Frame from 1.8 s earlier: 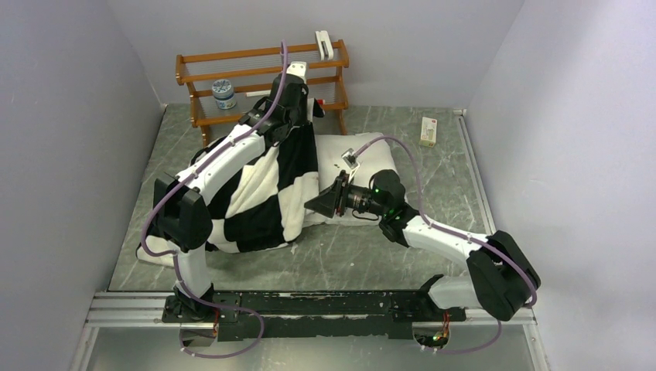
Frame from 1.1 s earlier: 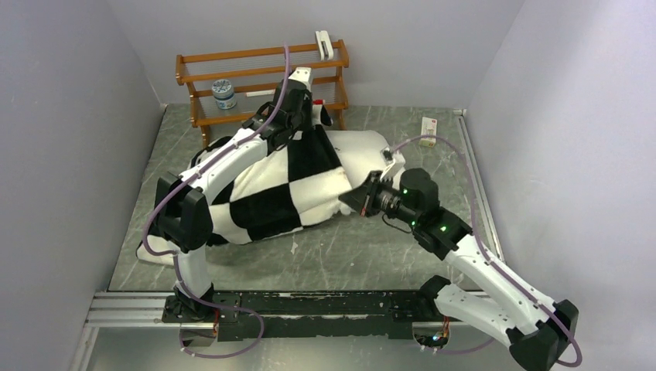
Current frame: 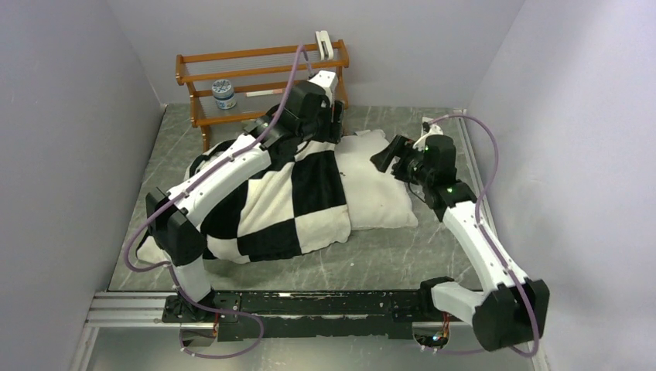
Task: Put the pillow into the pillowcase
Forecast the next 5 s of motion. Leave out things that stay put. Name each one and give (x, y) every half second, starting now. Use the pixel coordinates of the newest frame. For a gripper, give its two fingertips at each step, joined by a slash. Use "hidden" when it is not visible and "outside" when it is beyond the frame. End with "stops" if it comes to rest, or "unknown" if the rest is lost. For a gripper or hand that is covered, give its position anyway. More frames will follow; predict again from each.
white pillow: (334, 187) (331, 188) (326, 191) (320, 193) (316, 193) (316, 194) (316, 195) (318, 195) (320, 195) (326, 176) (333, 159)
black and white checkered pillowcase: (262, 202) (262, 198) (259, 194) (255, 194) (253, 191) (257, 193) (260, 195) (260, 195) (260, 196) (256, 195) (258, 206)
robot's left gripper: (322, 125)/(342, 130) (344, 153)/(344, 153) (361, 146)/(364, 147) (321, 170)/(343, 178) (312, 221)/(315, 222) (351, 231)/(351, 231) (341, 199)/(366, 210) (334, 180)/(362, 189) (348, 191)/(348, 191) (330, 138)/(330, 138) (301, 113)/(301, 113)
robot's right gripper: (372, 158)/(392, 166) (375, 178)/(384, 183) (369, 189)/(369, 189) (366, 193)/(366, 194) (356, 200)/(356, 200) (356, 201)/(356, 202) (359, 193)/(369, 200) (390, 182)/(408, 203) (406, 188)/(423, 209) (396, 180)/(411, 194) (371, 191)/(375, 196)

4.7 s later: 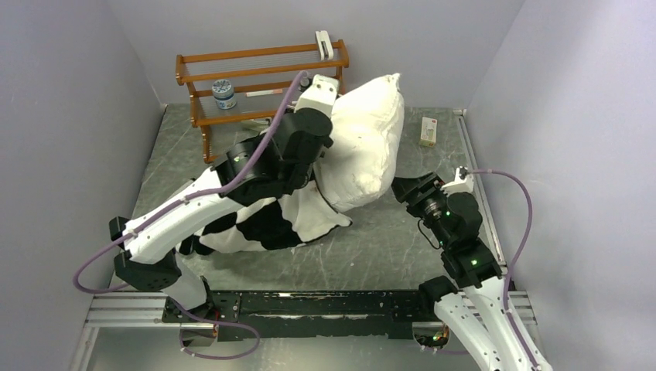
white pillow: (334, 162) (332, 156) (328, 154) (323, 147) (320, 125) (327, 118) (337, 119) (342, 163) (331, 195) (317, 213) (312, 219)
black and white checkered pillowcase: (260, 203) (256, 209) (255, 210) (256, 211) (282, 207) (321, 205) (348, 202) (392, 213) (406, 217) (408, 213) (407, 211)
robot's left gripper: (313, 121)/(313, 121) (294, 110)/(294, 110) (290, 114)/(290, 114) (286, 115)/(286, 115) (268, 106)/(268, 106) (277, 112)/(277, 112) (299, 122)/(299, 122) (320, 168)/(320, 168) (280, 219)/(298, 222) (245, 203)/(265, 203) (265, 195)/(293, 200)
robot's right gripper: (391, 178)/(400, 186) (344, 204)/(350, 209) (307, 205)/(314, 210) (303, 198)/(303, 198) (337, 148)/(337, 148) (379, 130)/(379, 130) (367, 129)/(367, 129) (376, 129)/(376, 129) (341, 179)/(341, 179) (337, 187)/(337, 187) (330, 187)/(339, 184)

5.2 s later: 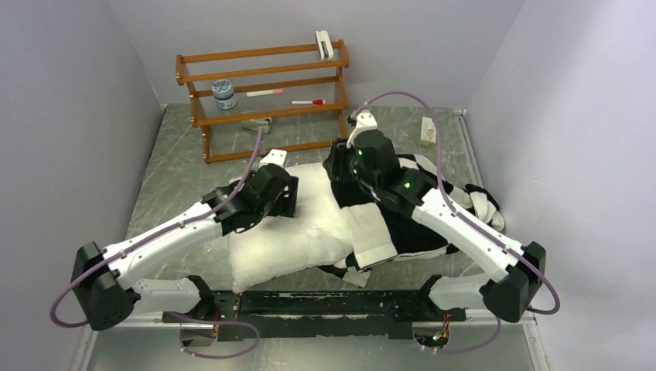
white pillow: (312, 219) (314, 219) (314, 219) (317, 214) (321, 212) (319, 215) (318, 215) (314, 208) stops
black and white checkered pillowcase: (406, 211) (406, 211) (406, 210) (397, 201) (386, 190) (387, 189) (387, 189) (385, 186) (384, 189) (387, 197) (387, 197)
robot's left gripper: (266, 199)/(293, 203) (294, 207)/(294, 207) (296, 206)/(296, 206) (304, 197)/(304, 197) (296, 185)/(297, 185) (291, 178)/(312, 185) (318, 209)/(333, 218) (319, 185)/(319, 185) (313, 185)/(313, 185) (290, 176)/(310, 179) (263, 182)/(287, 183)
robot's right gripper: (325, 162)/(338, 160) (328, 166)/(345, 163) (338, 158)/(348, 156) (302, 158)/(302, 158) (298, 154)/(309, 153) (353, 189)/(369, 187) (366, 211)/(380, 209) (351, 199)/(351, 199) (329, 214)/(329, 214) (337, 177)/(347, 176) (315, 149)/(329, 145)

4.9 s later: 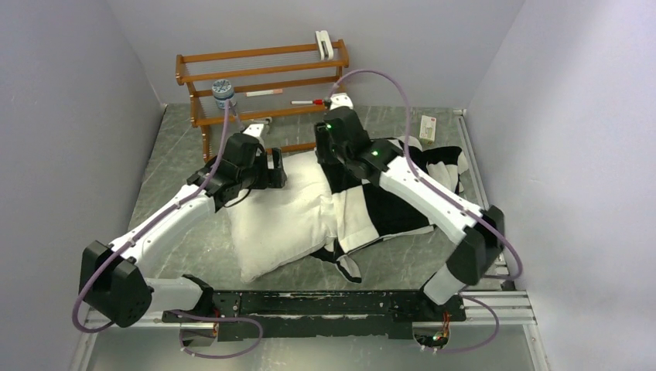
black and white checkered pillowcase: (387, 197) (387, 197) (387, 197) (387, 197) (388, 195) (382, 194) (382, 195) (382, 194) (374, 187) (370, 181) (367, 179)
robot's left gripper: (261, 177)/(286, 177) (282, 186)/(282, 186) (284, 186)/(284, 186) (285, 184)/(285, 184) (288, 176)/(288, 176) (288, 185)/(288, 185) (288, 188)/(288, 188) (286, 189)/(286, 189) (287, 188)/(287, 188) (280, 187)/(291, 186) (287, 199)/(308, 209)
robot's right gripper: (318, 150)/(333, 147) (312, 158)/(326, 152) (313, 151)/(325, 145) (308, 144)/(308, 144) (265, 142)/(267, 141) (307, 156)/(324, 149) (324, 157)/(335, 150) (314, 150)/(314, 150) (285, 164)/(285, 164) (291, 170)/(304, 167) (343, 214)/(359, 209)

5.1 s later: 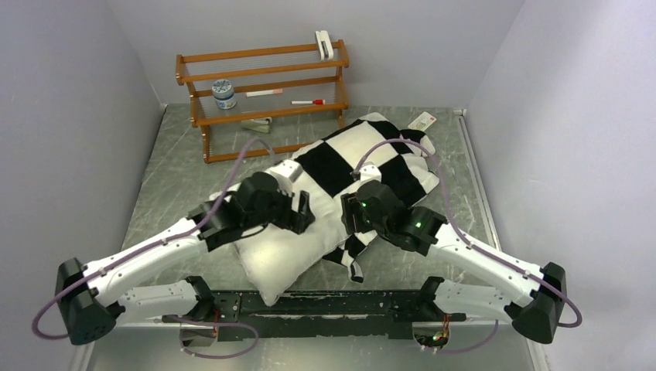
white pillow: (303, 217) (300, 215) (303, 201) (302, 200) (295, 201) (295, 202) (297, 205) (299, 207) stops
black and white checkered pillowcase: (367, 178) (367, 178) (377, 201) (385, 210) (383, 212) (383, 212) (383, 212) (379, 202) (379, 192) stops
robot's left gripper: (292, 207)/(314, 217) (311, 214)/(311, 214) (304, 187)/(304, 187) (282, 194)/(303, 193) (240, 162)/(266, 158) (266, 184)/(266, 184) (272, 190)/(272, 190) (276, 191)/(276, 191) (279, 194)/(281, 193) (260, 197)/(283, 200) (249, 210)/(275, 214)
robot's right gripper: (343, 218)/(360, 211) (353, 216)/(356, 215) (304, 223)/(304, 223) (323, 230)/(330, 229) (316, 185)/(336, 184) (316, 158)/(335, 157) (321, 156)/(322, 156) (281, 162)/(281, 162) (280, 164)/(285, 163) (307, 213)/(323, 208) (330, 228)/(345, 223)

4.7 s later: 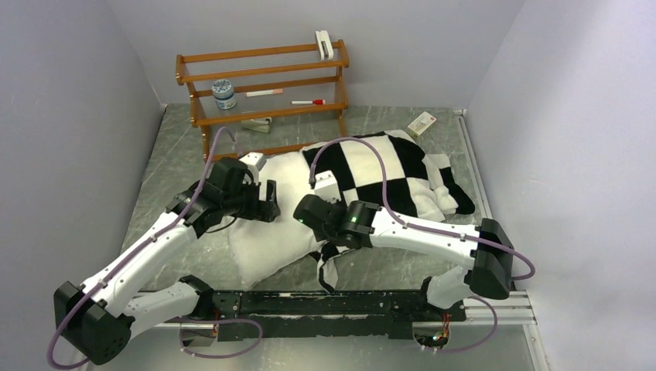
robot's left gripper: (254, 207)/(279, 212) (238, 205)/(266, 205) (232, 225)/(260, 221) (268, 218)/(268, 218) (273, 215)/(275, 214) (245, 200)/(269, 191) (235, 193)/(260, 186) (247, 195)/(260, 191) (265, 187)/(265, 187) (263, 192)/(263, 192) (262, 194)/(262, 194)
robot's right gripper: (321, 226)/(337, 221) (334, 229)/(347, 224) (337, 232)/(351, 228) (314, 229)/(314, 229) (308, 225)/(319, 220) (309, 161)/(324, 157) (309, 151)/(316, 149) (304, 145)/(304, 145) (272, 142)/(277, 140) (314, 145)/(327, 141) (313, 153)/(325, 148)

